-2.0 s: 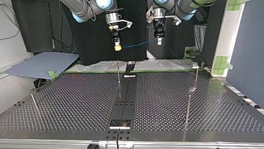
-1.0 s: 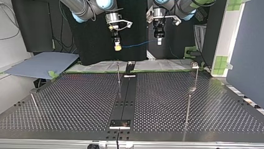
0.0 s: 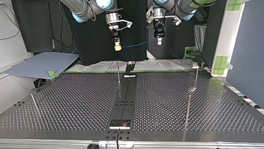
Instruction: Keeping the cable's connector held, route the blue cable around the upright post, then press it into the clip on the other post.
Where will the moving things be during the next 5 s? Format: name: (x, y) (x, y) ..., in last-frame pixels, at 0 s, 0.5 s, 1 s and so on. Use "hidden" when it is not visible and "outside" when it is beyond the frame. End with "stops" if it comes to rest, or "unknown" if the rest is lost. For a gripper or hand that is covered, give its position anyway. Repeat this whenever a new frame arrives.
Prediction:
blue cable with connector: (148, 42) (148, 42) (148, 42) (148, 42) (148, 42) (149, 41) (149, 40) (149, 39) (149, 39) (151, 40) (153, 44)
robot's left gripper: (159, 43) (159, 43) (159, 43) (159, 43) (159, 43) (159, 43) (160, 40) (160, 40) (160, 40) (160, 42) (166, 45)
robot's right gripper: (118, 47) (118, 47) (118, 47) (118, 47) (118, 47) (118, 47) (118, 47) (117, 48) (117, 44) (118, 45) (123, 51)

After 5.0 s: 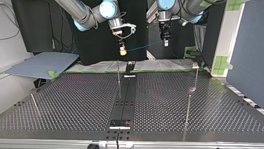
blue cable with connector: (153, 44) (156, 51) (159, 59) (163, 68) (167, 77) (172, 86) (175, 97) (180, 108) (180, 111) (176, 107) (172, 106)
robot's left gripper: (166, 45) (170, 54) (177, 61) (186, 71) (198, 82) (206, 92) (212, 105) (228, 125) (223, 127) (211, 119) (201, 112)
robot's right gripper: (123, 51) (124, 58) (122, 68) (122, 75) (122, 84) (126, 93) (131, 101) (136, 107) (134, 107) (132, 104) (133, 98)

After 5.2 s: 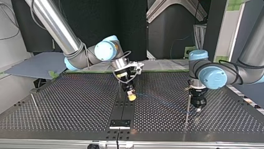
blue cable with connector: (171, 105) (167, 100) (165, 95) (163, 92) (163, 90) (163, 89) (163, 88) (161, 87) (159, 87) (160, 87) (161, 86)
robot's left gripper: (199, 110) (189, 103) (187, 105) (186, 105) (186, 105) (185, 105) stops
robot's right gripper: (133, 95) (130, 86) (129, 77) (128, 72) (128, 67) (128, 64) (126, 60) (121, 53) (119, 50) (115, 53) (111, 55)

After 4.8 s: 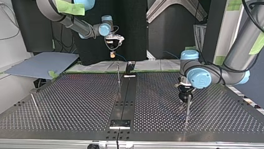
robot's left gripper: (185, 104) (186, 102) (186, 102) (185, 102) (185, 101) (187, 101) (189, 99) (192, 99) (195, 96) (192, 95) (193, 92)
robot's right gripper: (113, 54) (109, 56) (106, 53) (105, 49) (107, 51) stops

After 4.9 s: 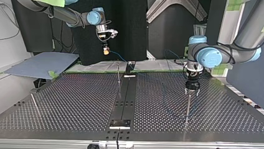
robot's left gripper: (192, 93) (194, 90) (196, 89) (195, 84) (200, 86) (208, 89) (208, 95) (204, 92) (196, 85) (193, 90) (195, 90)

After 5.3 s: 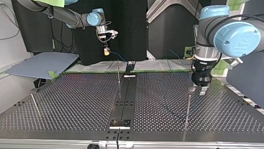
robot's left gripper: (200, 89) (201, 89) (183, 90) (162, 95) (157, 96) (153, 96) (154, 96) (158, 98) (163, 99) (162, 100) (165, 99)

